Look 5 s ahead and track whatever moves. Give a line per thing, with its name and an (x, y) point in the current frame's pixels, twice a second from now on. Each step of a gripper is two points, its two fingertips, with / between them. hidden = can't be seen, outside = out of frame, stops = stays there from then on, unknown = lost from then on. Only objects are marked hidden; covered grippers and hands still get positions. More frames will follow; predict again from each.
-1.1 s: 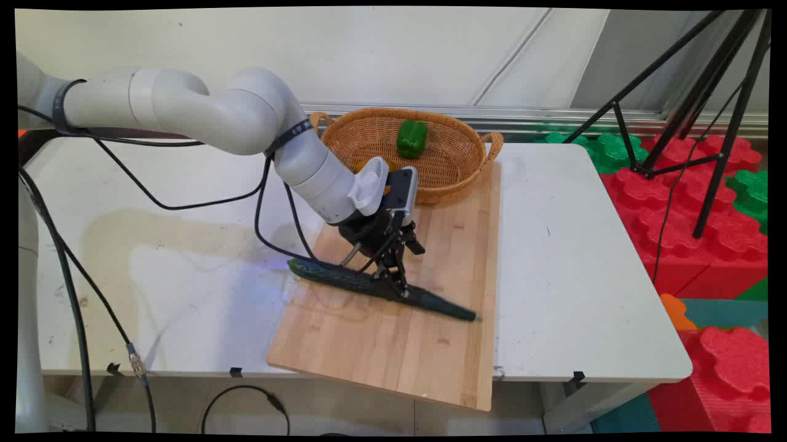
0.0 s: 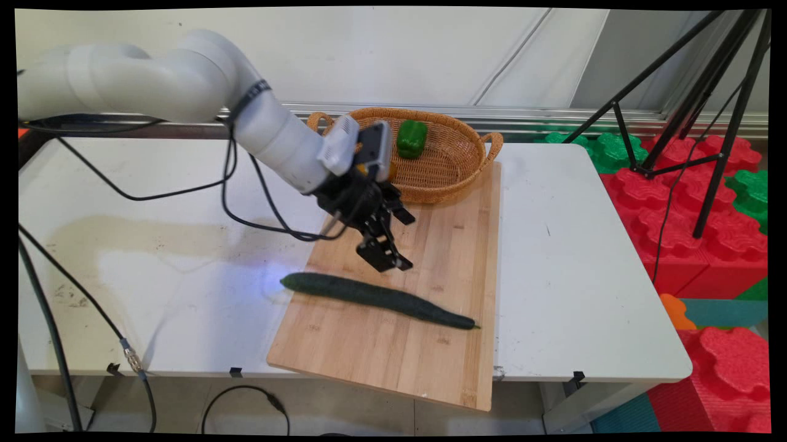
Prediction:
black robot gripper: (409, 266)/(412, 221) (383, 242)/(387, 197) (357, 203)/(360, 161) (345, 169)/(344, 129) (349, 155)/(345, 119) (359, 161)/(355, 128) (370, 167)/(365, 136) (380, 175)/(373, 146) (383, 178)/(376, 152) (385, 176)/(377, 156) (384, 165)/(375, 146)

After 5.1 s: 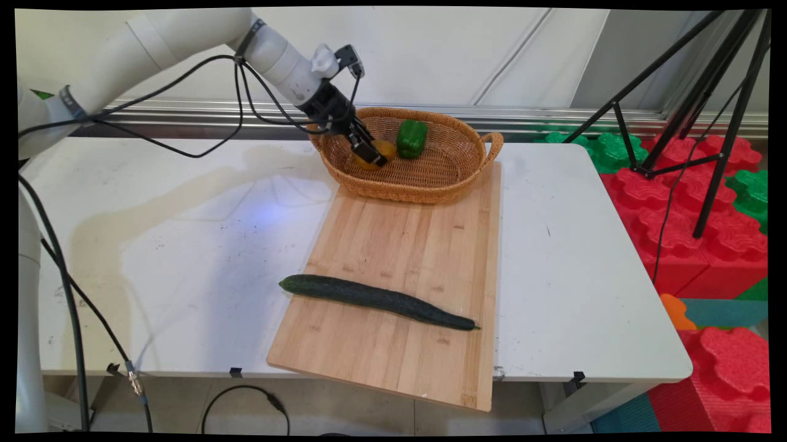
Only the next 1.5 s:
yellow-brown potato: (375, 155) (360, 146) (342, 150) (320, 173)
black robot gripper: (384, 163)/(375, 145) (368, 155)/(360, 136) (350, 160)/(344, 138) (327, 184)/(325, 159)

